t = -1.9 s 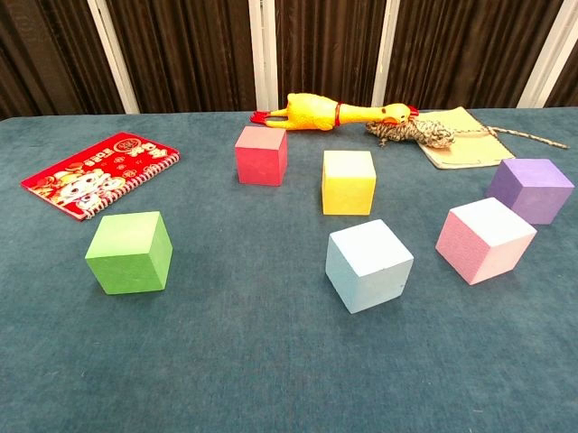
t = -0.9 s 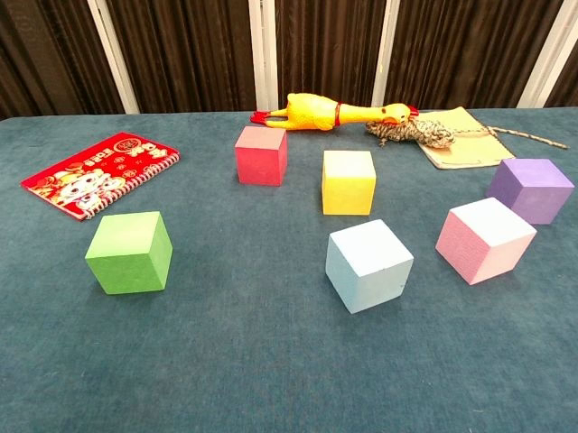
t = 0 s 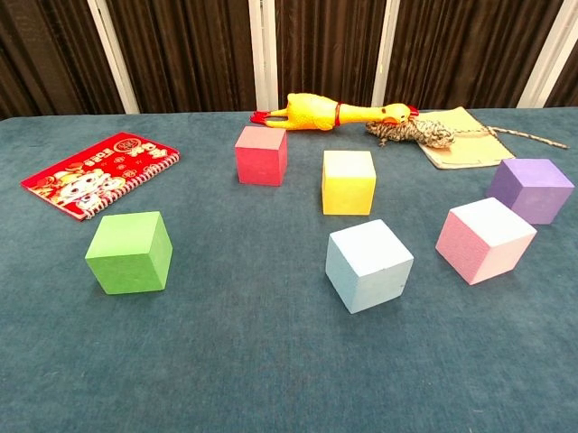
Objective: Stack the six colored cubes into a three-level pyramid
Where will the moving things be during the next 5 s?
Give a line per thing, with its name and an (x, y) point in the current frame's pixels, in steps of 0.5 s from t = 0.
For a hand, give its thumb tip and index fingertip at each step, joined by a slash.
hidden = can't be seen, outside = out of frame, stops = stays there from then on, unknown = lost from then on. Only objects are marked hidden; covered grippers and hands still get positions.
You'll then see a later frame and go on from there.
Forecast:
red cube: (262, 156) (262, 156) (262, 156) (262, 156) (262, 156) (262, 156) (260, 157) (256, 159) (251, 157) (257, 141) (244, 143)
left robot hand: outside (57, 93)/(79, 36) (138, 130)/(164, 78) (200, 147)/(216, 88) (233, 155)/(251, 103) (265, 172)/(281, 123) (269, 170)/(286, 124) (258, 171)/(276, 129) (255, 163)/(270, 128) (258, 145)/(276, 109) (243, 147)/(269, 115)

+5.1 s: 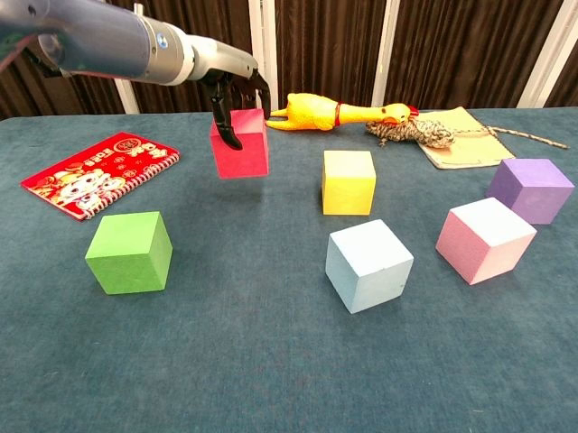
red cube: (240, 144) (257, 160) (284, 169) (294, 172) (294, 174) (296, 177) (298, 180) stops
left robot hand: (238, 148)/(267, 118) (256, 165)/(284, 134) (284, 175)/(311, 143) (294, 179)/(319, 147) (294, 181)/(320, 149) (296, 183)/(322, 151) (298, 186)/(323, 153) (300, 187)/(325, 153) (298, 188)/(324, 154) (297, 189)/(323, 153) (288, 184)/(320, 142)

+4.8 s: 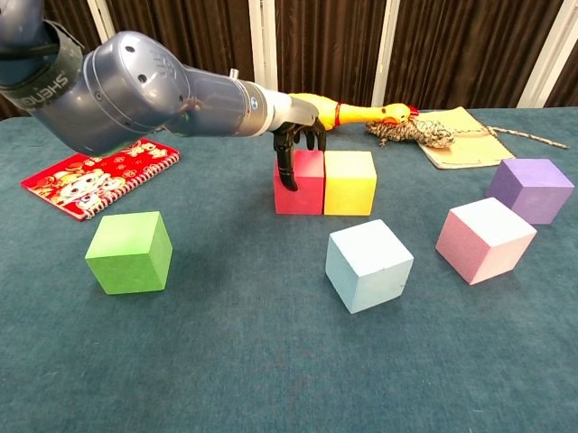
left robot hand: (294, 189)/(322, 151) (281, 176)/(317, 130) (188, 102)/(224, 31) outside outside outside outside outside outside outside outside
right robot hand: outside outside outside outside outside (565, 177)/(536, 122) (565, 186)/(536, 134) (554, 199)/(524, 150) (536, 198)/(510, 158) (528, 196)/(508, 160) (525, 195)/(507, 159)

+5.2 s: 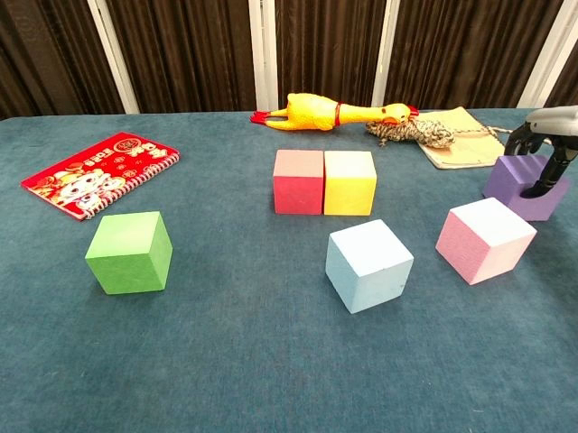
purple cube: (526, 188) (491, 170) (436, 173) (421, 174) (419, 176) (415, 180) (409, 180) (405, 181) (404, 182) stops
right robot hand: (524, 194)/(506, 158) (489, 176)/(471, 140) (429, 179)/(420, 143) (414, 180)/(405, 144) (411, 183)/(403, 147) (406, 186)/(400, 150) (400, 186)/(395, 149) (395, 186)/(391, 150) (394, 189)/(389, 152) stops

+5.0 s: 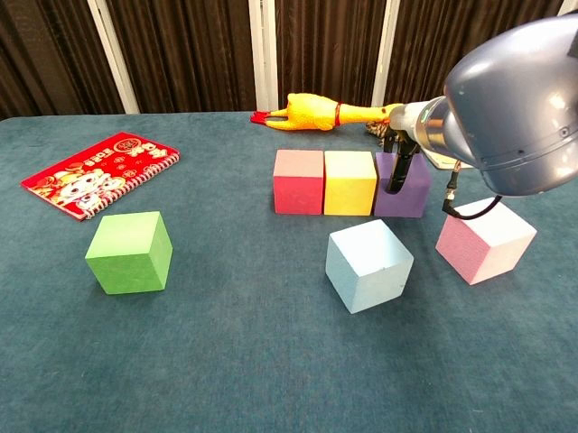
right robot hand: (391, 191)/(387, 155) (392, 192)/(388, 156) (393, 194)/(388, 156) (394, 196)/(387, 155) (407, 189)/(397, 148) (440, 178)/(428, 138) (467, 178)/(456, 140) (463, 192)/(456, 160) (455, 204)/(449, 175) (446, 211)/(438, 184) (439, 215)/(431, 187)

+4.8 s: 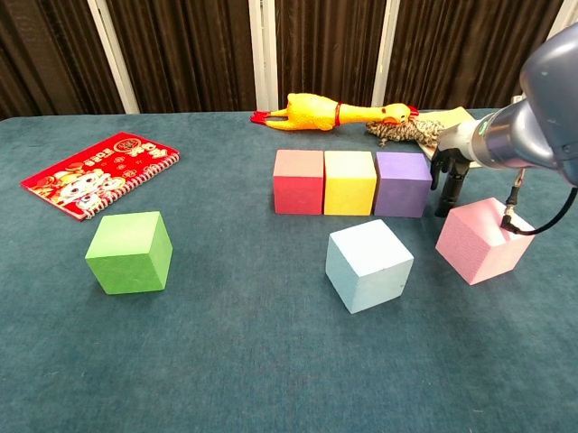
right robot hand: (441, 215)/(433, 188) (435, 215)/(428, 185) (429, 212)/(422, 180) (431, 212)/(423, 181) (425, 214)/(418, 182) (439, 205)/(434, 175) (459, 186)/(455, 157) (535, 138)/(520, 99) (576, 164)/(546, 111) (576, 236)/(529, 171) (569, 257)/(503, 190)

